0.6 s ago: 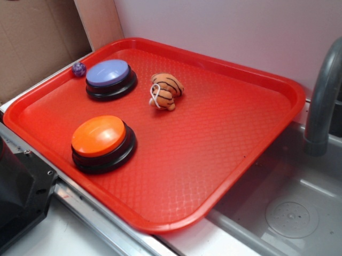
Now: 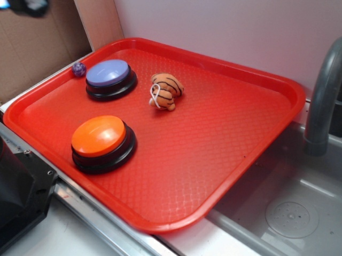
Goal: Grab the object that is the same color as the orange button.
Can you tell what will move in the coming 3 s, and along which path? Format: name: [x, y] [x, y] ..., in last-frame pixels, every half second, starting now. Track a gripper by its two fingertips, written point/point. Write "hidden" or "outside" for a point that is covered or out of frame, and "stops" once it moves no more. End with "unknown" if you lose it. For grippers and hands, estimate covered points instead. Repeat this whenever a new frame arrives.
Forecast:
orange striped plush tiger: [166, 91] [166, 91] [166, 91] [166, 91] [168, 90] [168, 86] [161, 83]
robot's right gripper: [15, 12]/[44, 18] [112, 60]/[154, 54] [145, 76]/[182, 73] [149, 90]/[184, 94] [152, 93]/[187, 97] [176, 101]/[203, 106] [146, 75]/[171, 76]

